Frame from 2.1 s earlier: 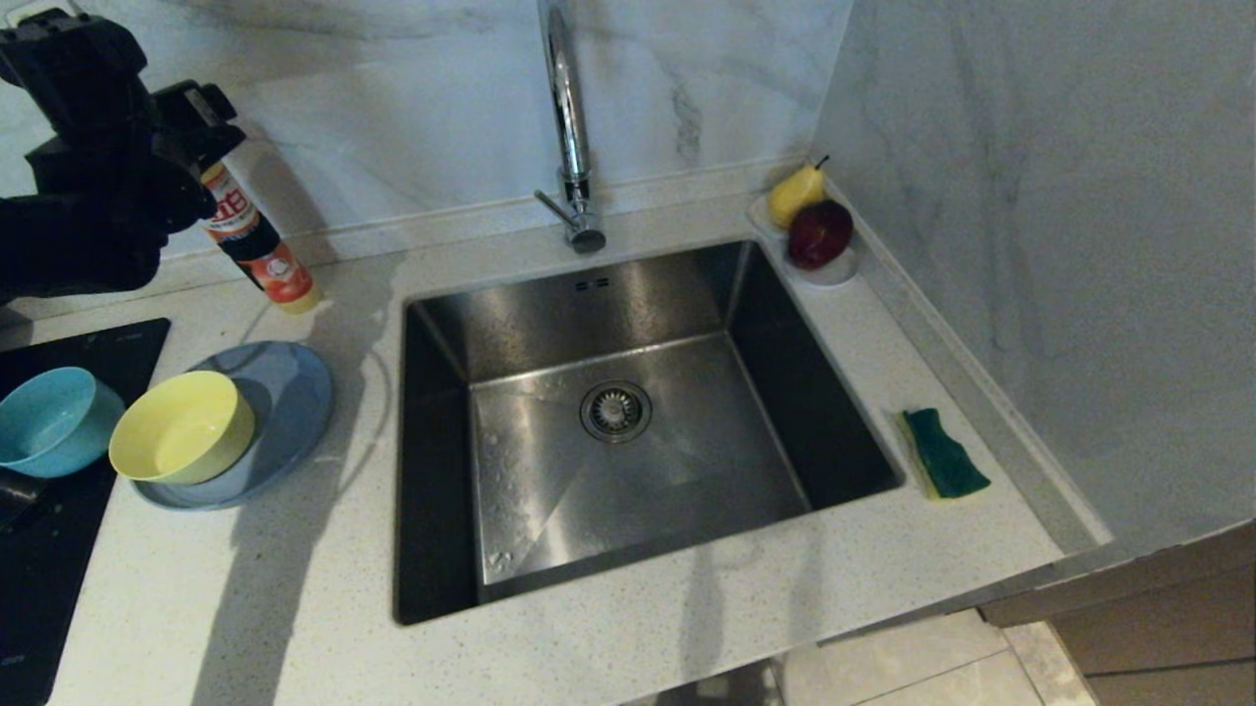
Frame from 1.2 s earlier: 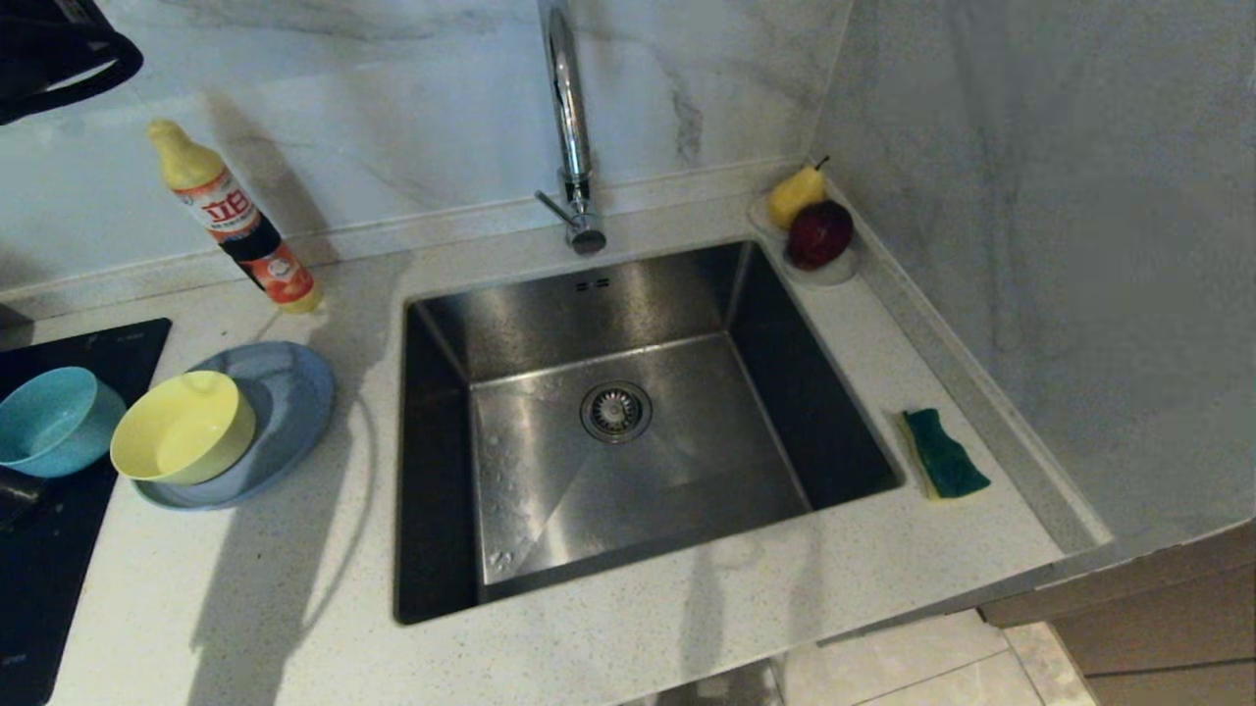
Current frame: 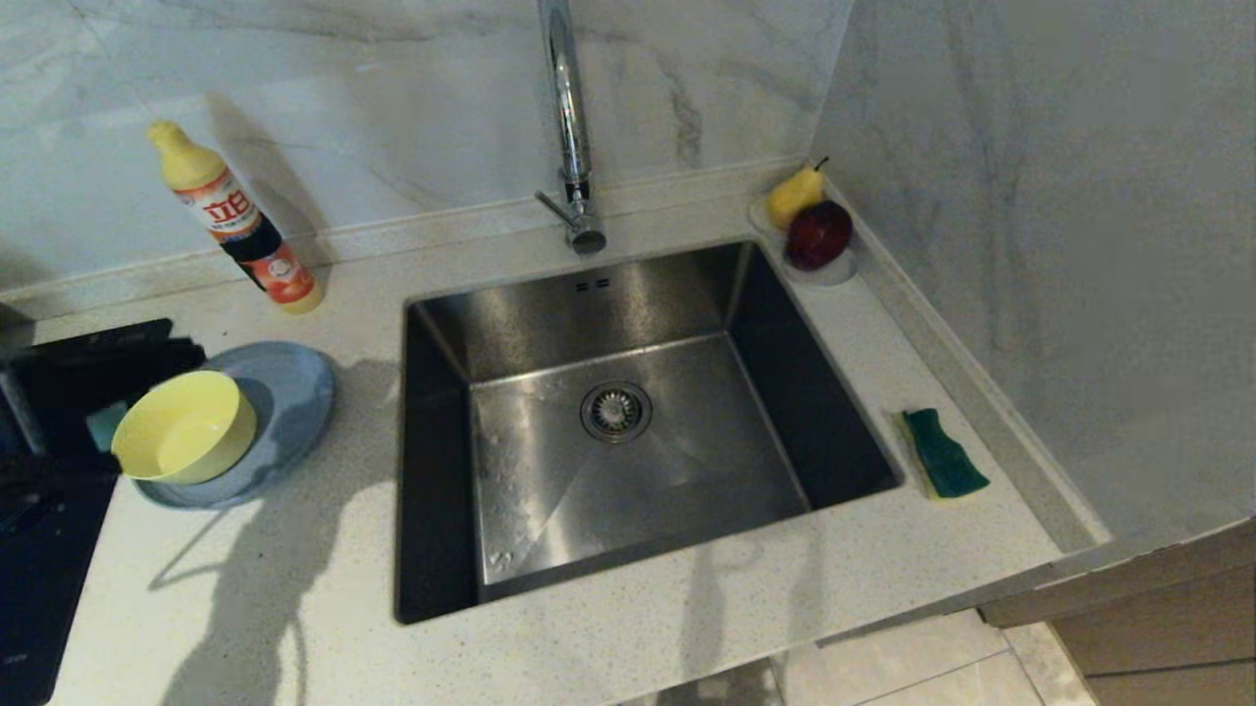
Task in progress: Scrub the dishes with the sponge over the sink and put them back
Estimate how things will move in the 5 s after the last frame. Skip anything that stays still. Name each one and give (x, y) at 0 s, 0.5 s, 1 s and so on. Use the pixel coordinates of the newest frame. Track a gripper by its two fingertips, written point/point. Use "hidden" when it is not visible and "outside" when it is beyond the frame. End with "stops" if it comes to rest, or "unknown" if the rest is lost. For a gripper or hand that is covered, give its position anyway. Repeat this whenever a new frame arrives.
robot's left gripper: (191, 351)/(193, 351) (135, 559)/(136, 560) outside outside outside outside outside outside outside outside outside

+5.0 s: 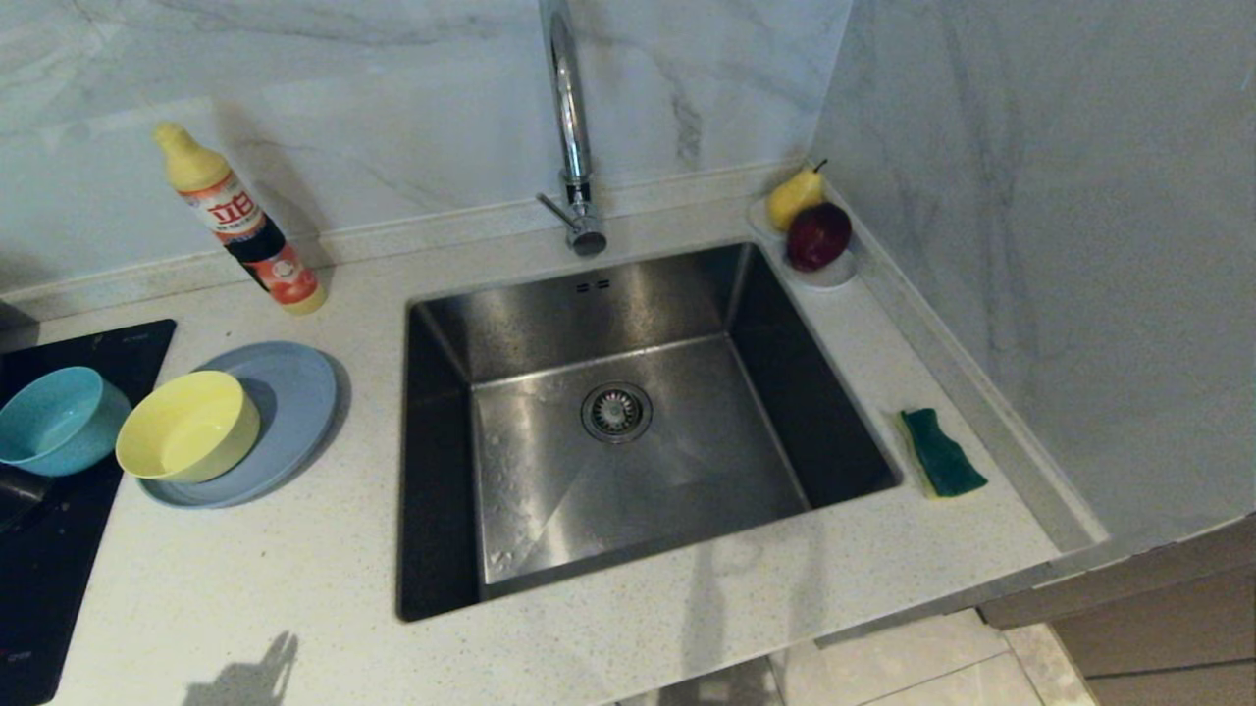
robot's left gripper: outside (59, 386)/(61, 386) (341, 179)/(342, 178) (426, 163)/(426, 162) (457, 164)/(457, 164) (491, 167)/(492, 166) (512, 179)/(512, 178) (526, 189)/(527, 189) (534, 196)/(534, 195) (534, 212)/(534, 211) (534, 223)/(535, 222)

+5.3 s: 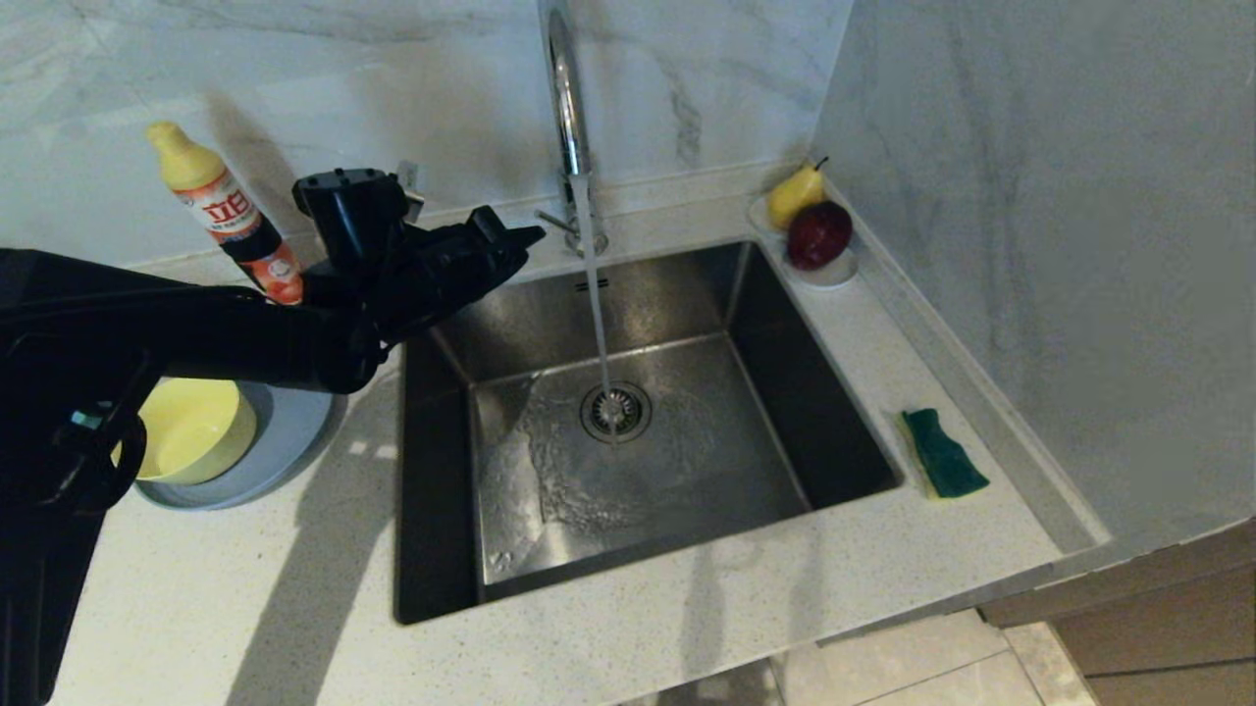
robot's left gripper: (536, 233)/(537, 232) (487, 174)/(487, 174) (384, 145)/(385, 145) (166, 196)/(168, 196) outside outside stops

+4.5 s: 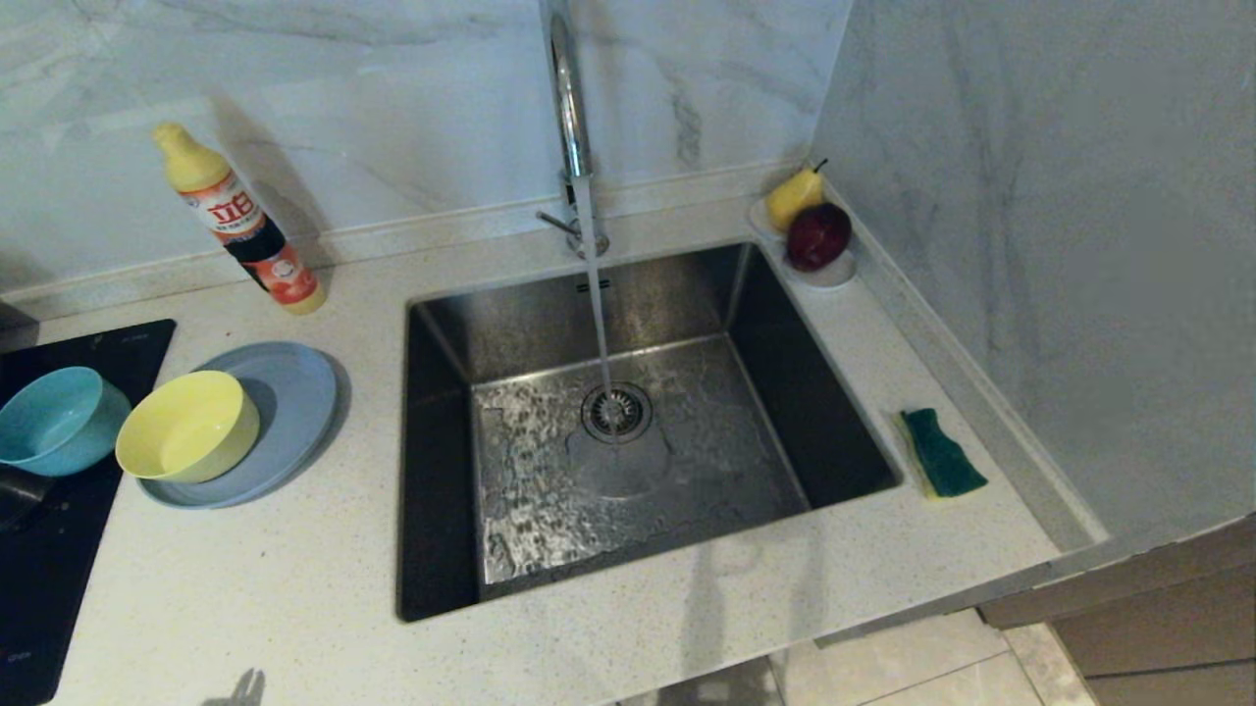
robot's right gripper: outside outside outside outside (1176, 501)/(1178, 500) (1041, 522)/(1043, 521) (974, 531)/(1028, 507) (938, 544)/(1012, 512) (916, 537)/(996, 503) (905, 527)/(987, 493) (896, 514)/(977, 481)

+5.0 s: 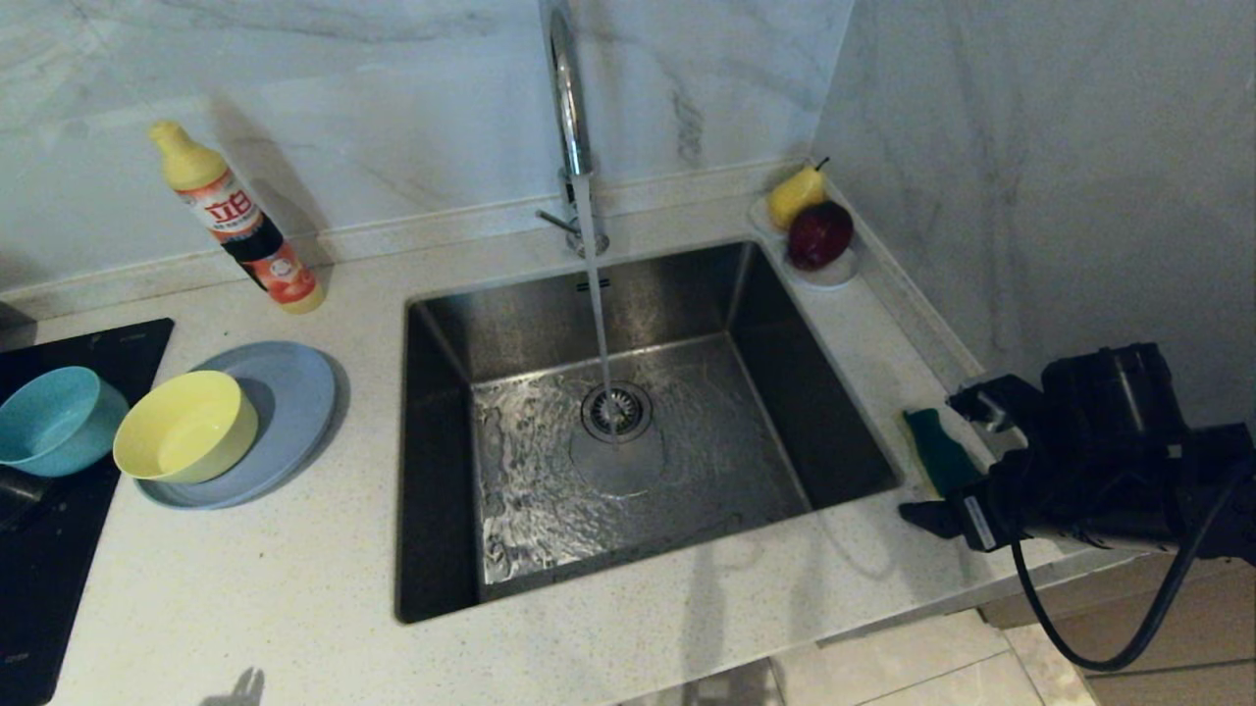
green and yellow sponge: (944, 453) (940, 453) (944, 450) (953, 446) (965, 442) (977, 441) (993, 472) (1001, 484) (982, 473) (971, 476) (964, 473)
robot's right gripper: (896, 514)/(977, 481) (900, 506)/(973, 478) (935, 495)/(944, 491) (945, 488)/(946, 487) (971, 473)/(973, 472) (981, 503)/(982, 502) (996, 537)/(997, 537) (1009, 541)/(1011, 540) (990, 523)/(991, 521) (977, 525)/(979, 523) (970, 523)/(972, 522)

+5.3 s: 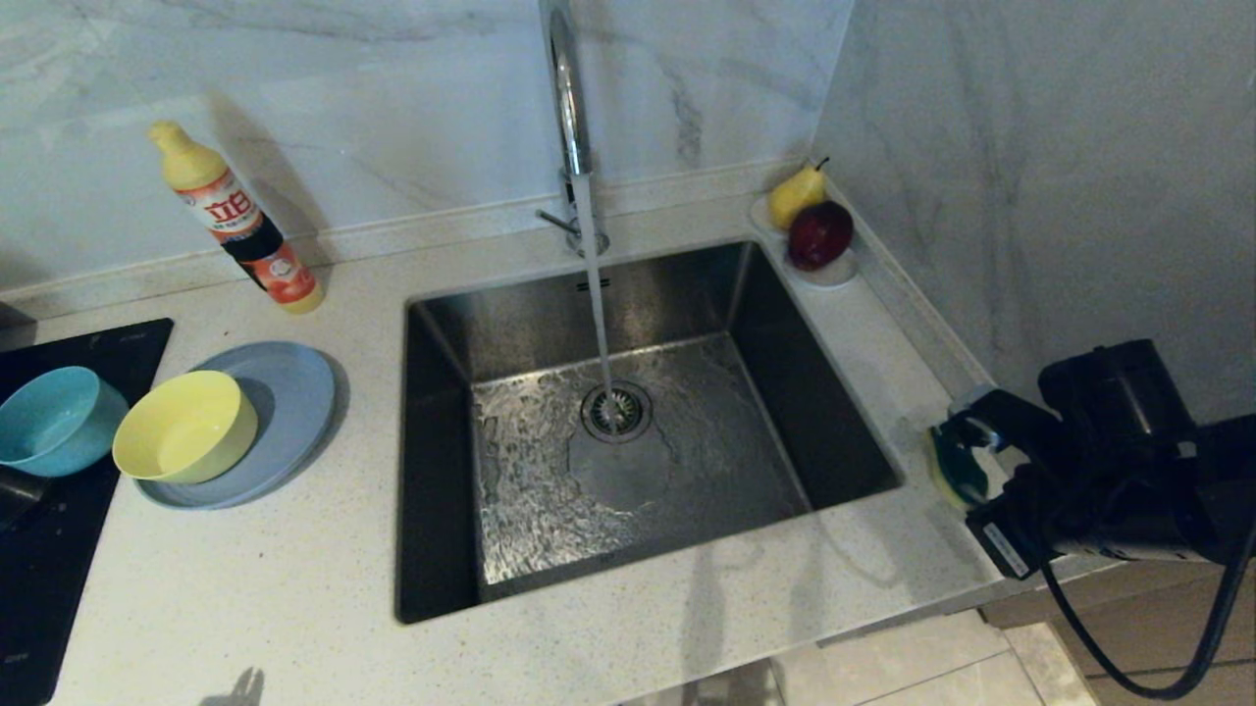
green and yellow sponge: (960, 471) (952, 465) (950, 465) (950, 465) (950, 465) (950, 465) (950, 465) (948, 467) (944, 471) (954, 479) (975, 496)
robot's right gripper: (965, 515)/(966, 514) (955, 509)/(956, 507) (940, 514)/(975, 491) (927, 521)/(990, 480) (916, 516)/(990, 471) (905, 502)/(982, 458) (898, 497)/(978, 458) (906, 497)/(962, 469) (916, 493)/(953, 475) (921, 482)/(948, 469) (955, 486)/(957, 485)

